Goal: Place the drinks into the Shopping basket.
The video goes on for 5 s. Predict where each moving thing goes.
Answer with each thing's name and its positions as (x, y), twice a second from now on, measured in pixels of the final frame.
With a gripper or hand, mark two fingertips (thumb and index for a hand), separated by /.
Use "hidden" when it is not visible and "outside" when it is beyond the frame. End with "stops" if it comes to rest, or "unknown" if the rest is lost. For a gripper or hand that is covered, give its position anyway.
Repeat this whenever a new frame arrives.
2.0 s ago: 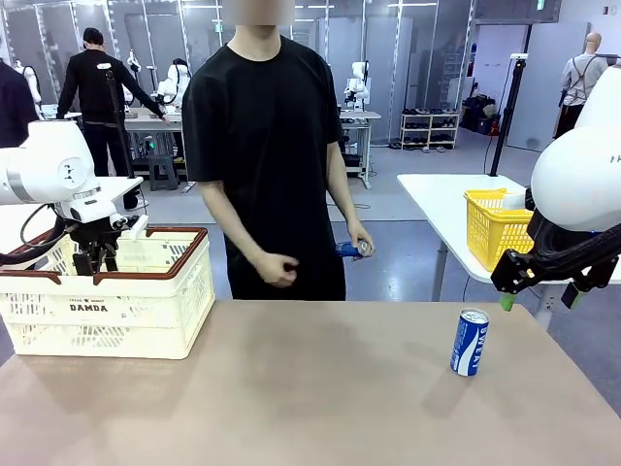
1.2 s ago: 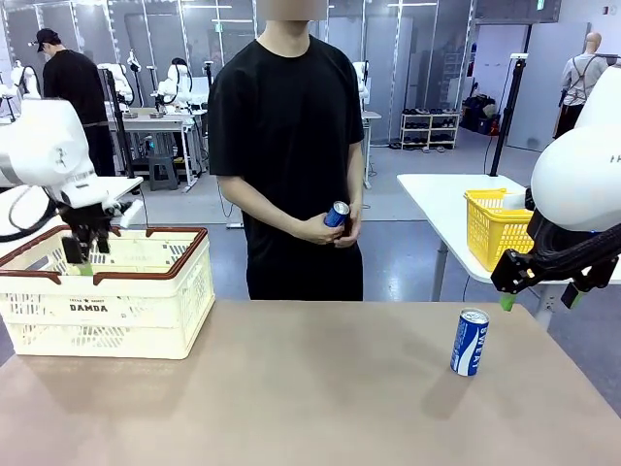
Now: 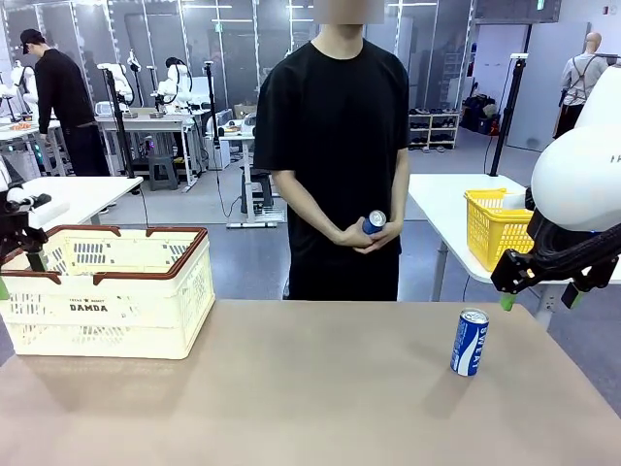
small blue drink can: (374, 223) (372, 229) (358, 227) (344, 225) (335, 222) (326, 220) (318, 218) (314, 217) (326, 215) (338, 214) (353, 216)
hand on the left: (363, 218)/(374, 241) (363, 222)/(373, 247) (349, 221)/(359, 245) (336, 221)/(345, 243) (325, 219)/(335, 241) (316, 217)/(326, 240) (307, 216)/(317, 238) (301, 215)/(314, 236) (313, 214)/(326, 234) (324, 213)/(339, 232) (339, 214)/(353, 234)
hand on the right: (372, 236)/(355, 249) (370, 242)/(352, 253) (356, 240)/(338, 252) (342, 238)/(324, 251) (332, 236)/(314, 249) (321, 234)/(304, 248) (312, 232)/(296, 246) (309, 231)/(292, 245) (323, 228)/(305, 245) (336, 226)/(318, 244) (350, 229)/(332, 246)
robot's left gripper: (1, 298)/(39, 271) (13, 303)/(50, 275) stops
robot's right gripper: (564, 306)/(507, 306) (563, 305)/(507, 305) (520, 281)/(471, 282) (514, 274)/(466, 278) (513, 286)/(465, 289) (505, 309)/(458, 309) (501, 323)/(456, 323) (496, 325)/(452, 324) (495, 328)/(453, 327) (487, 331)/(459, 330) (484, 332)/(462, 332)

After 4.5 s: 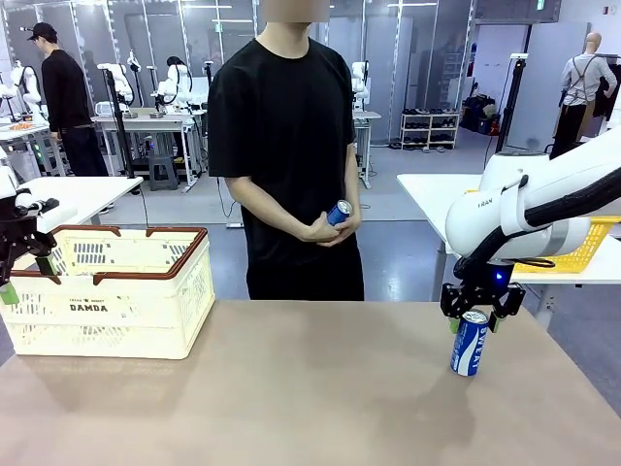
blue and white drink can: (470, 343) (470, 338) (467, 305) (462, 271) (436, 280) (390, 295) (343, 310) (326, 323) (331, 340) (335, 349) (336, 349)
small blue drink can: (338, 214) (353, 216) (364, 219) (358, 223) (350, 224) hidden hidden hidden hidden hidden hidden
hand on the left: (324, 213)/(339, 232) (339, 214)/(353, 234) (351, 217)/(363, 238) (348, 219)/(357, 242) (337, 220)/(345, 244) (323, 220)/(331, 243) (308, 220)/(318, 243) (298, 219)/(308, 242) (299, 216)/(310, 239) (306, 216)/(318, 238) (317, 217)/(328, 239)
hand on the right: (336, 226)/(318, 244) (350, 229)/(332, 246) (361, 233)/(342, 249) (354, 236)/(336, 250) (340, 238)/(322, 250) (327, 237)/(309, 249) (315, 236)/(295, 248) (305, 235)/(286, 246) (307, 232)/(288, 246) outside outside
robot's right gripper: (487, 331)/(459, 330) (484, 332)/(462, 332) (484, 293)/(456, 292) (484, 254)/(454, 254) (451, 271)/(422, 271) (381, 306)/(353, 312) (343, 297)/(316, 305) (337, 303)/(312, 311) (343, 327)/(319, 335) (350, 330)/(321, 339) (354, 326)/(317, 338)

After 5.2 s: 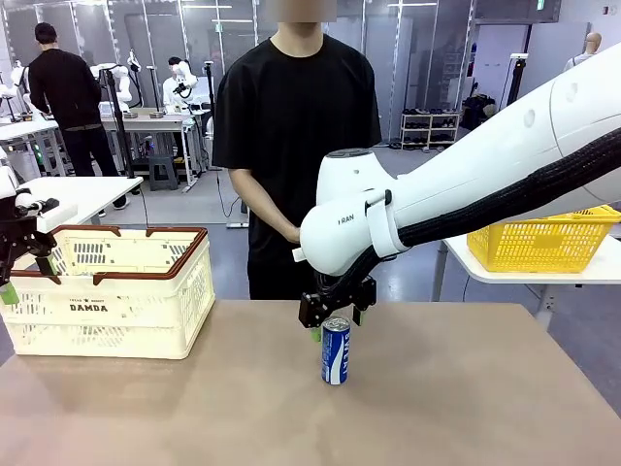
small blue drink can: hidden hidden (350, 223) (344, 223) (334, 223) (324, 222) (319, 221) (319, 220) (332, 221) (348, 222) hidden
hand on the left: (321, 217)/(332, 240) (331, 217)/(342, 240) (339, 219)/(349, 242) (334, 219)/(344, 243) (326, 219)/(334, 242) (316, 217)/(324, 241) (309, 217)/(318, 240) (308, 217)/(318, 240) (320, 218)/(331, 240) (336, 219)/(347, 241) (341, 219)/(351, 242)
hand on the right: outside outside (345, 236)/(327, 250) (339, 237)/(321, 250) (329, 236)/(312, 249) (319, 236)/(302, 248) (314, 235)/(297, 248) (315, 234)/(297, 249) (327, 235)/(309, 249) (344, 236)/(325, 249) (349, 236)/(330, 250)
robot's left gripper: (11, 303)/(48, 275) (10, 303)/(48, 275) (10, 303)/(48, 275) (10, 303)/(48, 275) (11, 302)/(49, 275) (80, 286)/(115, 256) (142, 289)/(175, 258) (140, 289)/(172, 258) (172, 293)/(203, 262) (272, 281)/(294, 253) (317, 282)/(334, 257)
robot's right gripper: (357, 322)/(318, 335) (367, 299)/(328, 316) (435, 268)/(395, 284) (555, 268)/(507, 276) (559, 278)/(510, 283) stops

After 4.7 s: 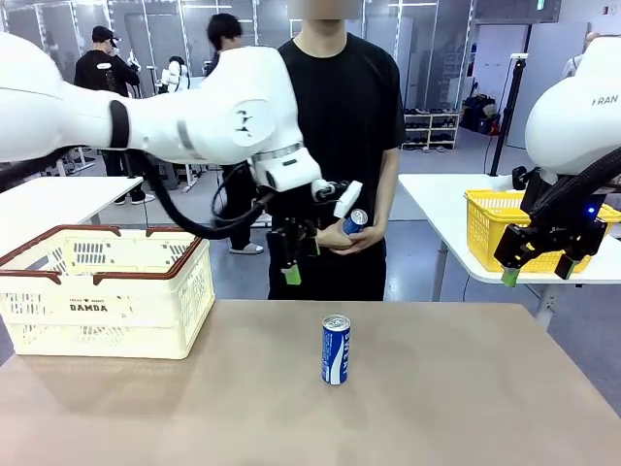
blue and white drink can: (336, 349) (336, 349) (336, 349) (336, 349) (336, 349) (336, 349) (336, 349) (336, 349) (336, 349) (334, 352) (330, 328)
hand on the left: (343, 219)/(353, 242) (339, 219)/(350, 242) (331, 219)/(342, 243) (316, 219)/(326, 243) (306, 218)/(316, 241) outside outside outside outside outside outside
hand on the right: (350, 236)/(331, 249) (348, 236)/(329, 250) (340, 237)/(321, 250) (323, 237)/(305, 250) (313, 236)/(296, 249) outside outside (341, 235)/(322, 249) (349, 235)/(331, 249) (342, 236)/(323, 249) (331, 236)/(312, 249)
robot's left gripper: (294, 279)/(313, 252) (326, 286)/(342, 260) (328, 290)/(344, 264) (331, 296)/(346, 270) (335, 316)/(349, 290) (332, 332)/(344, 306) (334, 346)/(346, 320) (335, 350)/(345, 324) (336, 349)/(343, 333) (338, 345)/(340, 339) (335, 344)/(341, 329)

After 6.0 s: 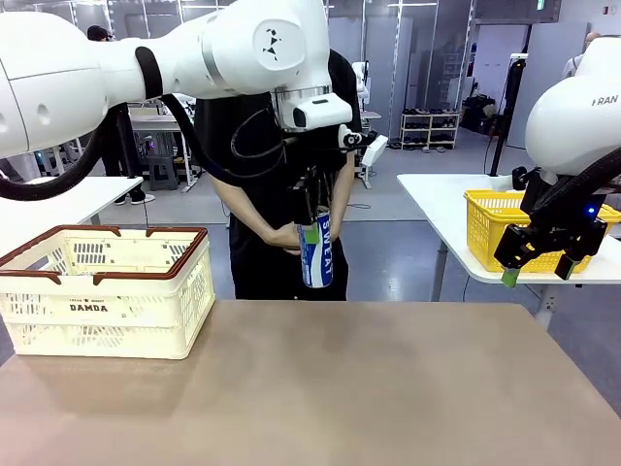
blue and white drink can: (315, 248) (315, 248) (295, 244) (241, 226) (177, 211) (144, 216) (144, 223) (149, 237) (157, 259) (157, 272) (154, 282)
small blue drink can: hidden (323, 224) (329, 224) (335, 225) (335, 225) (327, 225) (321, 225) (319, 225) (328, 225) (338, 226) (341, 227)
hand on the left: (298, 220)/(310, 244) (308, 220)/(319, 244) (319, 220)/(328, 243) (326, 219)/(334, 243) (326, 219)/(334, 244) (319, 219)/(327, 244) (312, 219)/(320, 244) (309, 219)/(317, 244) (318, 219)/(327, 244) (329, 220)/(336, 244) (333, 221)/(340, 245)
hand on the right: (305, 237)/(285, 249) (314, 238)/(296, 250) (324, 238)/(307, 250) (330, 238)/(313, 249) (329, 239)/(312, 249) (322, 239)/(305, 250) (316, 239)/(297, 250) (314, 239)/(295, 250) (323, 239)/(304, 250) (332, 240)/(314, 251) (335, 241)/(318, 251)
robot's left gripper: (315, 240)/(325, 227) (314, 241)/(324, 228) (307, 242)/(317, 229) (243, 219)/(250, 207) (167, 200)/(171, 189) (142, 213)/(143, 203) (145, 218)/(145, 207) (148, 227)/(149, 216) (158, 257)/(160, 247) (158, 268)/(161, 257) (154, 277)/(157, 267)

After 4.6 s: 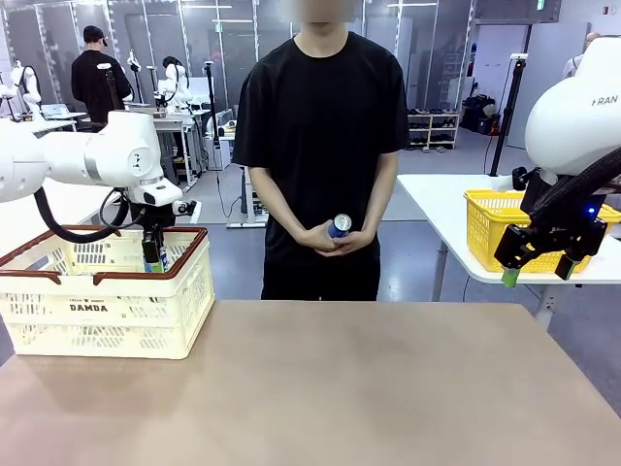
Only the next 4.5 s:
blue and white drink can: (156, 274) (153, 283) (152, 287) stops
small blue drink can: (340, 226) (342, 227) (333, 226) (328, 224) (323, 223) (324, 223) (330, 223) (338, 224) (334, 224) (331, 224)
hand on the left: (331, 220)/(338, 245) (334, 221)/(341, 246) (324, 220)/(332, 245) (317, 219)/(326, 243) (312, 219)/(320, 242) (312, 218)/(321, 242) (319, 219)/(328, 243) (327, 219)/(336, 243) (323, 219)/(332, 243) (320, 219)/(329, 243)
hand on the right: (334, 240)/(316, 251) (336, 241)/(318, 251) (327, 240)/(310, 250) (322, 238)/(304, 250) (317, 237)/(300, 250) (318, 237)/(300, 249) (325, 237)/(306, 249) (333, 238)/(313, 249) (329, 238)/(310, 250) (326, 239)/(307, 250)
robot's left gripper: (156, 270)/(160, 260) (153, 278)/(157, 268) (151, 280)/(155, 270) (153, 283)/(159, 272) (150, 285)/(157, 272) (147, 285)/(156, 268) (142, 275)/(152, 257) (135, 257)/(146, 238) stops

